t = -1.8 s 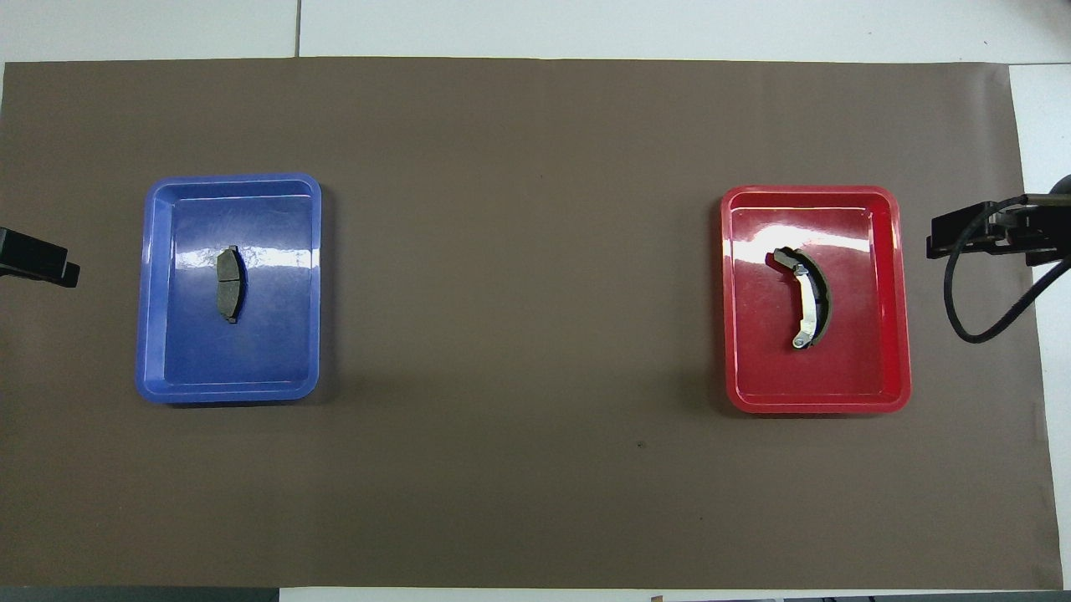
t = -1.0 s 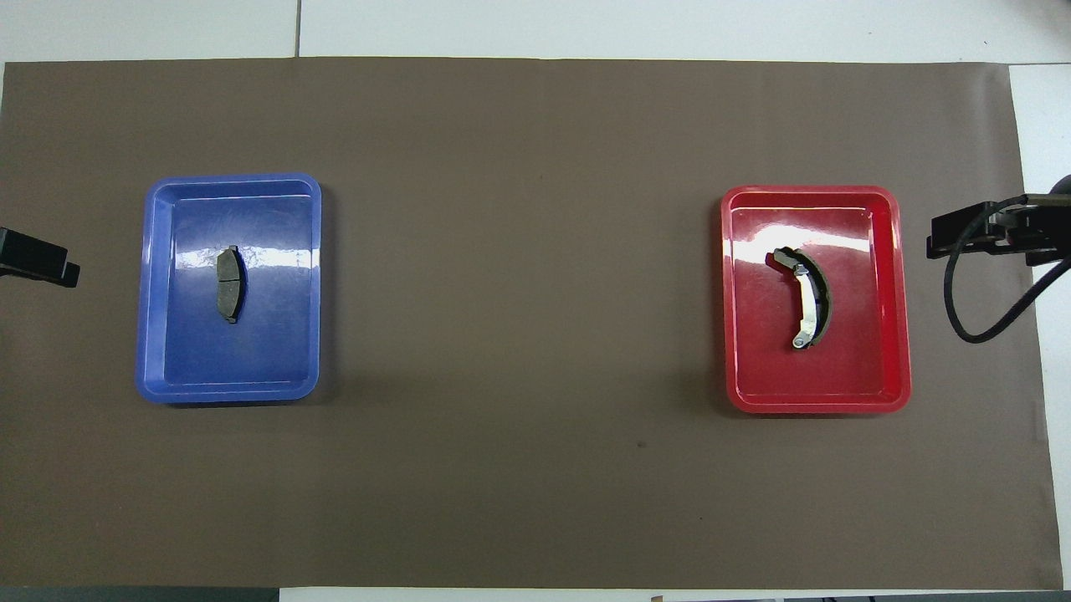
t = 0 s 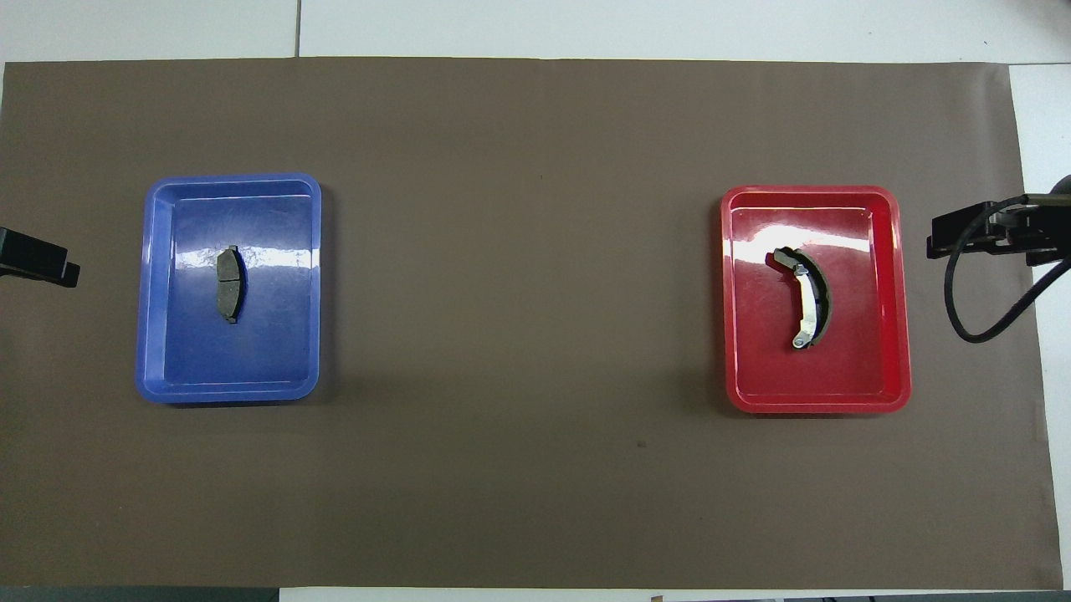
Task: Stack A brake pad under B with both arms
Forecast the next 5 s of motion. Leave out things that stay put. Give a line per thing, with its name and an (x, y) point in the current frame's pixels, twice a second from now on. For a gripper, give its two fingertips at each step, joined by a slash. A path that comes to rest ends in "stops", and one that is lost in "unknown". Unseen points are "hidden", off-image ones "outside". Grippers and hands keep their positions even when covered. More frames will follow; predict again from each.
dark flat brake pad: (231, 284) (231, 284) (231, 284) (231, 284) (231, 284) (231, 284) (228, 284) (229, 269) (337, 263) (446, 279) (486, 297)
robot's left gripper: (64, 274)/outside (64, 274)/outside (76, 264)/outside (149, 265)/(72, 259) (230, 260)/(166, 256) (243, 280)/(185, 278) (244, 280)/(203, 279) (234, 270)/(209, 268) (344, 241)/(317, 239) (457, 271)/(432, 271) (501, 293)/(476, 295)
robot's right gripper: (1030, 254)/(936, 247) (1030, 254)/(936, 247) (1030, 254)/(936, 247) (1025, 256)/(932, 249) (929, 266)/(854, 262) (850, 280)/(789, 283) (840, 286)/(781, 290) (838, 291)/(784, 295) (823, 298)/(792, 301) (828, 300)/(802, 302) (839, 291)/(812, 293)

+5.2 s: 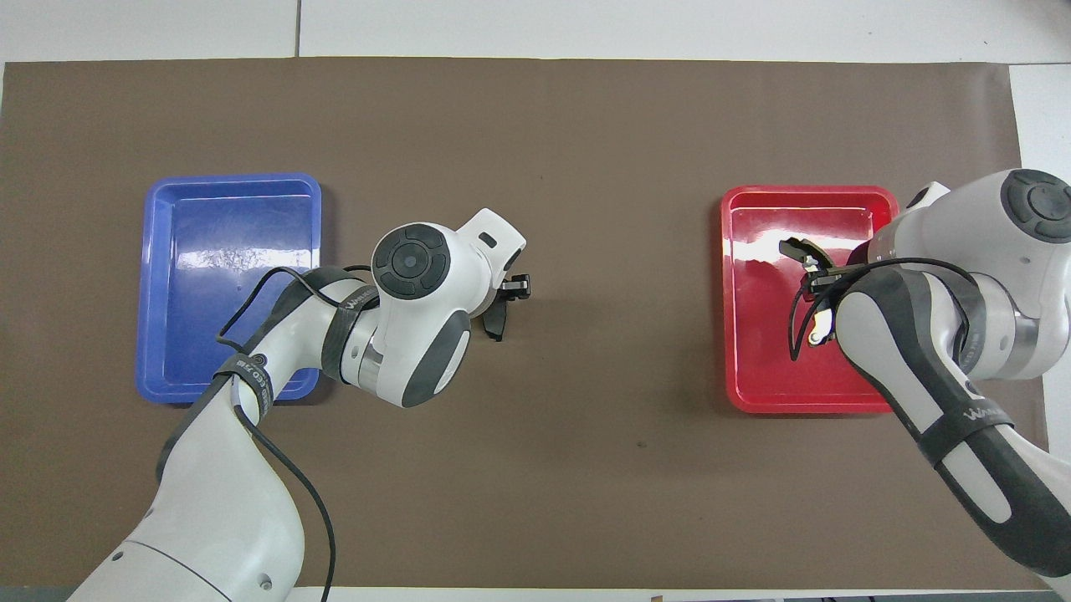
curved brake shoe with silver rib: (815, 289) (787, 284) (659, 277) (560, 273) (513, 284) (501, 278) hidden hidden hidden hidden (494, 296)
robot's left gripper: (506, 291)/(471, 294) (411, 248)/(350, 256) (194, 240)/(123, 238) (95, 275)/(10, 271) (56, 286)/outside (51, 285)/outside (54, 277)/outside stops
robot's right gripper: (837, 291)/(809, 294) (813, 281)/(786, 286) (687, 264)/(660, 273) (583, 269)/(556, 272) (533, 284)/(506, 285) (523, 273)/(496, 274) (519, 287)/(493, 289) (520, 289)/(493, 291) (522, 295)/(493, 297) (543, 288)/(484, 293) (678, 214)/(610, 203)

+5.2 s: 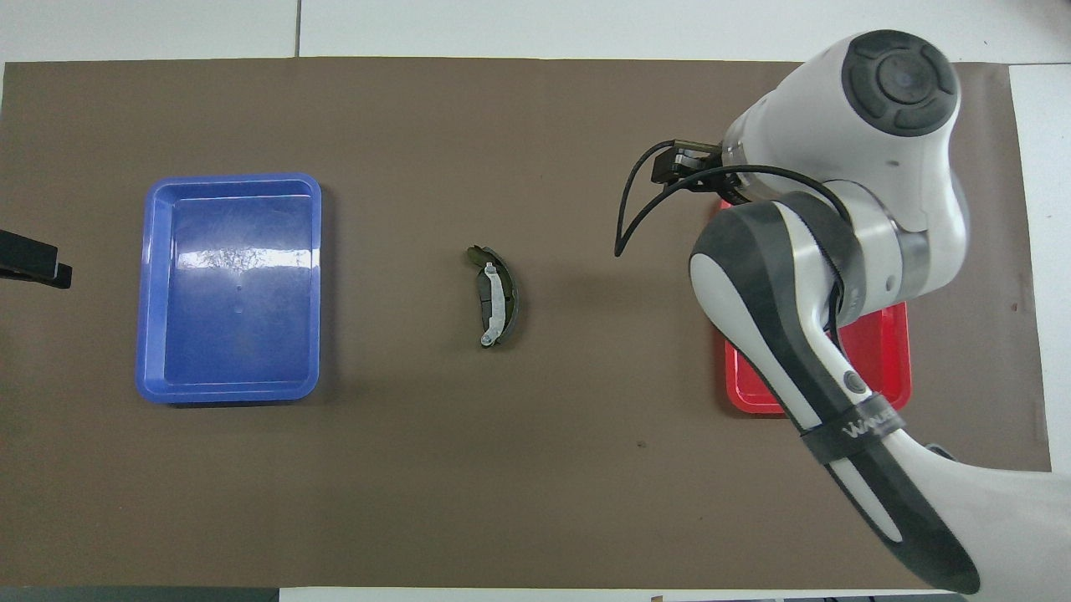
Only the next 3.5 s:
robot's right gripper: (741, 201)/(671, 185) (908, 213)/(830, 196) (1038, 249)/(943, 237) (1034, 282)/(938, 272) (1041, 281)/(945, 271) (1053, 275)/(953, 267) (1051, 267)/(951, 264) (1051, 265)/(951, 266)

